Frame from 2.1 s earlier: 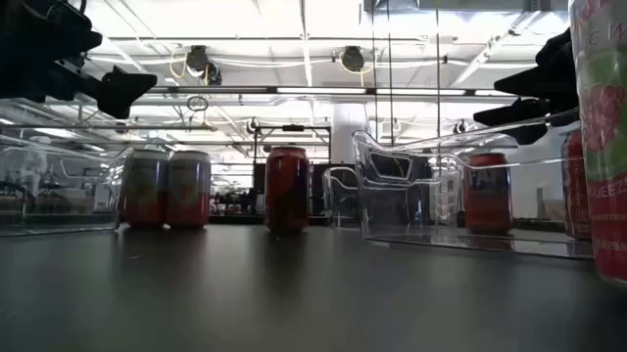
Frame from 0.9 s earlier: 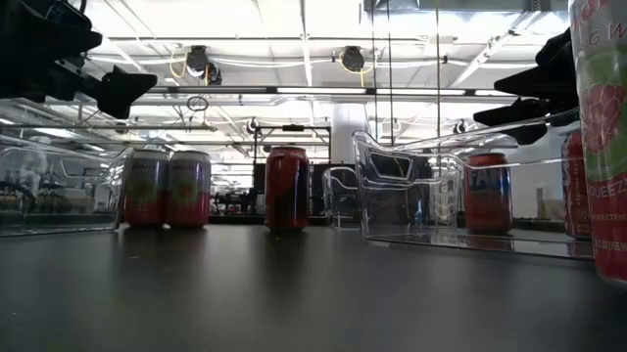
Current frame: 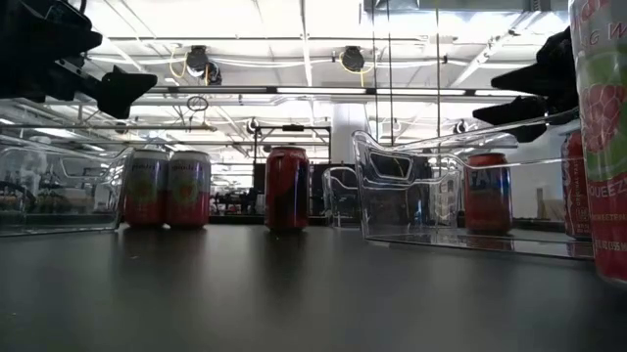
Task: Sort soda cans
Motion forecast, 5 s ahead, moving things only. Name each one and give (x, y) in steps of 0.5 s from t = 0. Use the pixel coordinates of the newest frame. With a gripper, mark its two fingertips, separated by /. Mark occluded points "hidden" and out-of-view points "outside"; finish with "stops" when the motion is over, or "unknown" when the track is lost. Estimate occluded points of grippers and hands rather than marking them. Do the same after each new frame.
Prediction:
clear plastic bin: (490, 189) (490, 189) (490, 189) (490, 189) (490, 189) (490, 189) (490, 189) (482, 187) (476, 185) (479, 180) (483, 175)
robot's right gripper: (488, 83)/(472, 113) (484, 70)/(471, 108) (480, 68)/(472, 112) (471, 1)/(468, 50) (442, 50)/(467, 78) (467, 85)/(492, 107) (476, 151)/(506, 165) (498, 183)/(514, 186) (489, 182)/(490, 182) (512, 179)/(512, 179) (543, 177)/(543, 177)

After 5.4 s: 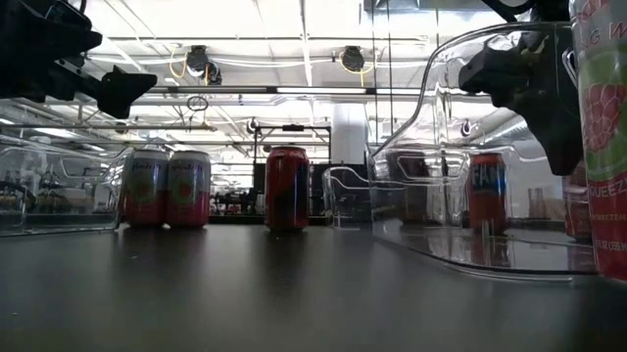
clear plastic bin: (394, 193) (394, 193) (394, 193) (394, 193) (394, 193) (394, 193) (394, 193) (396, 178) (403, 141) (370, 57) (298, 15)
robot's right gripper: (563, 177)/(564, 177) (555, 172)/(561, 172) (516, 96)/(537, 99) (405, 94)/(415, 102) (425, 151)/(425, 155) (404, 171)/(400, 171) (398, 188)/(394, 188) (396, 203)/(396, 203) (403, 154)/(403, 154) (379, 59)/(379, 59) (349, 4)/(349, 4)

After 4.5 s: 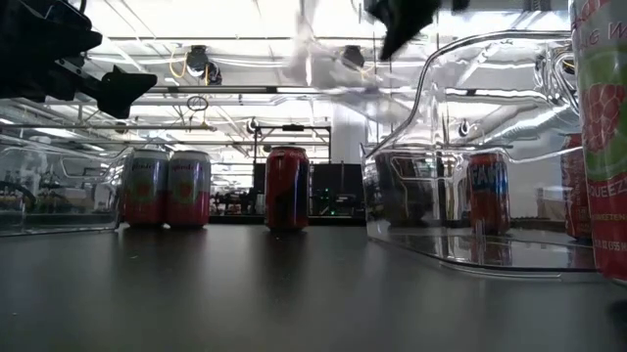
clear plastic bin: (480, 172) (480, 172) (480, 172) (480, 172) (480, 172) (508, 174) (518, 175) stops
clear plastic bin: (370, 57) (298, 15) (266, 29) (227, 70) (231, 121) (282, 161) (294, 170) stops
robot's left gripper: (154, 80)/(96, 40) (154, 80)/(96, 40) (154, 80)/(96, 40) (154, 80)/(96, 40) (154, 80)/(96, 40) (154, 80)/(96, 40) (154, 80)/(96, 40) (154, 80)/(96, 40) (154, 80)/(96, 40) (154, 80)/(96, 40) (156, 52)/outside
robot's right gripper: (379, 59)/(379, 59) (349, 4)/(349, 4) (368, 6)/(368, 6) (361, 75)/(361, 75) (351, 143)/(350, 143) (392, 194)/(387, 194) (410, 173)/(388, 173) (412, 62)/(389, 64) (429, 17)/(429, 30) (420, 13)/(428, 31) (422, 21)/(431, 38)

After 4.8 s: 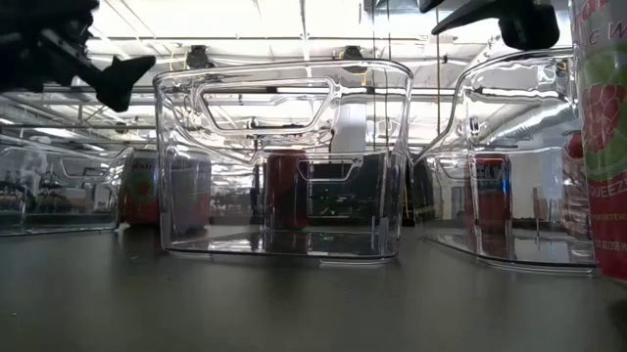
clear plastic bin: (294, 170) (294, 170) (294, 170) (294, 170) (294, 170) (294, 170) (294, 170) (294, 170) (294, 170) (310, 170) (339, 169)
clear plastic bin: (44, 187) (44, 187) (44, 187) (44, 187) (44, 187) (44, 187) (45, 186) (48, 180) (52, 175) (76, 167) (98, 162)
robot's left gripper: (153, 59)/(93, 3) (169, 70)/(153, 11) (167, 86)/(178, 41) (123, 85)/(160, 46) (51, 111)/(105, 86) (13, 152)/(76, 139) outside/(15, 169) (28, 172)/(29, 172) (120, 178)/(120, 177) (183, 172)/(184, 172) (215, 171)/(217, 171)
robot's right gripper: (421, 15)/(429, 32) (427, 32)/(436, 47) (430, 33)/(438, 48) (464, 25)/(469, 42) (489, 9)/(491, 29) (485, 9)/(488, 29) (482, 5)/(485, 25) outside/(484, 21) (481, 7)/(484, 28) (499, 7)/(500, 28) (528, 13)/(525, 34)

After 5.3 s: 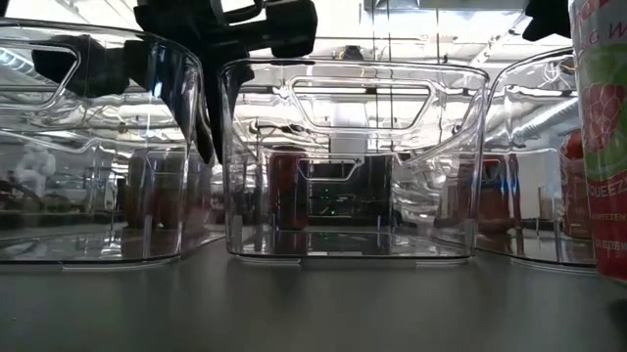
clear plastic bin: (347, 168) (349, 168) (349, 168) (349, 168) (349, 168) (349, 168) (349, 168) (349, 168) (357, 168) stops
clear plastic bin: (104, 160) (104, 159) (94, 158) (89, 157) (93, 157) (94, 155) (95, 154) (97, 154) (98, 160) stops
robot's left gripper: (214, 172)/(222, 170) (212, 172)/(221, 170) (199, 172)/(208, 170) (198, 168)/(207, 166) (207, 163)/(216, 160) (211, 160)/(219, 158) (211, 160)/(220, 158) (213, 160)/(222, 157) (198, 164)/(235, 154) (176, 145)/(224, 133) (207, 48)/(238, 23)

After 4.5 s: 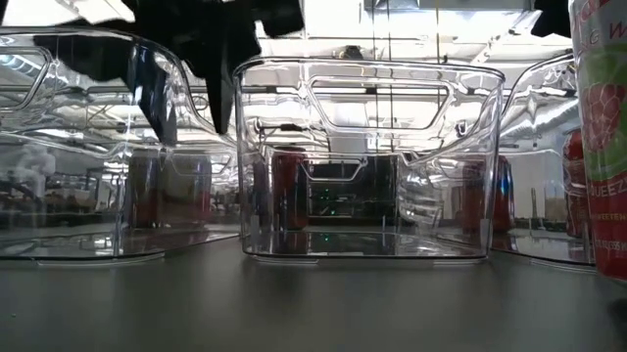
clear plastic bin: (361, 168) (361, 168) (361, 168) (361, 168) (361, 168) (361, 168) (361, 168) (361, 168) (338, 162) stops
robot's left gripper: (176, 145)/(224, 133) (207, 48)/(238, 23) outside (131, 34)/(116, 15) (160, 30)/(143, 9) (151, 49)/(131, 28) (152, 63)/(134, 45) (151, 68)/(133, 51) stops
robot's right gripper: (538, 11)/(535, 33) (537, 11)/(536, 33) (515, 3)/(519, 23) outside outside (320, 18)/(320, 18) (282, 90)/(282, 90) (260, 129)/(260, 129) (210, 85)/(210, 85) (274, 35)/(274, 35) (447, 8)/(447, 8)

